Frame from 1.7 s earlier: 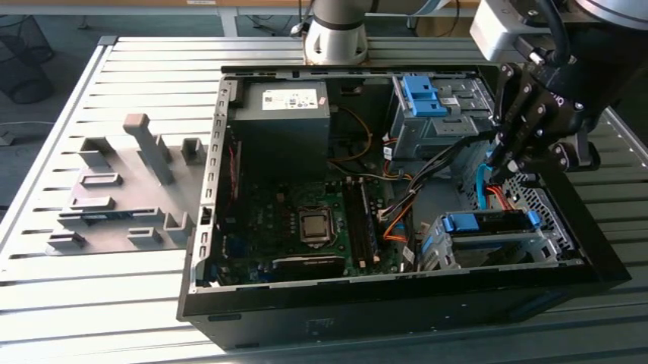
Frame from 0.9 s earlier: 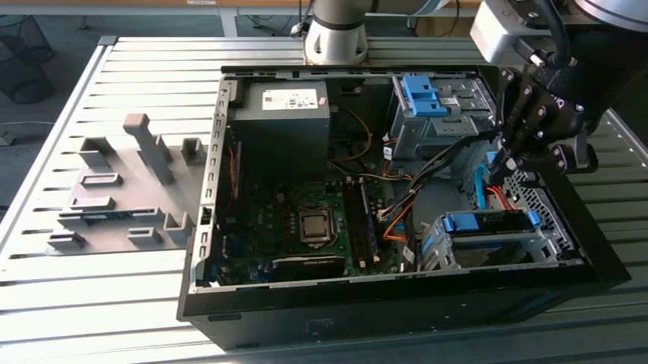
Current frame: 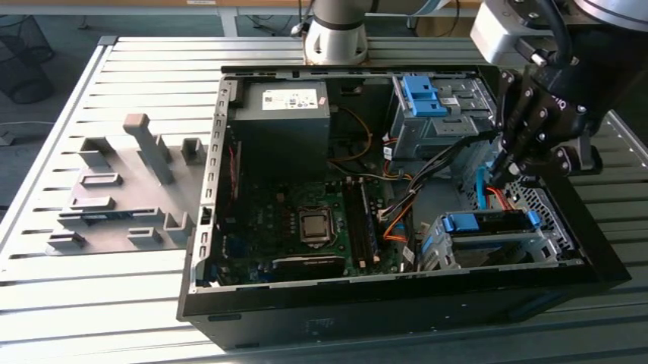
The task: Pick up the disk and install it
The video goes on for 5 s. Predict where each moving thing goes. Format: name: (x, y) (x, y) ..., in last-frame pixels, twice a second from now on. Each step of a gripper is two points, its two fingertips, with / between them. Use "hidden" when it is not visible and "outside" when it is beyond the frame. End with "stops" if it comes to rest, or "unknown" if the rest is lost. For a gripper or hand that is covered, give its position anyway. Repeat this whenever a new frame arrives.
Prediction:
gripper: (500, 173)/(503, 179) (503, 181)/(506, 187) (501, 184)/(504, 190) (500, 185)/(503, 192) (499, 186)/(504, 197) (503, 191)/(505, 195) (502, 190)/(504, 195) (500, 190)/(502, 194) (501, 195)/(503, 200) stops

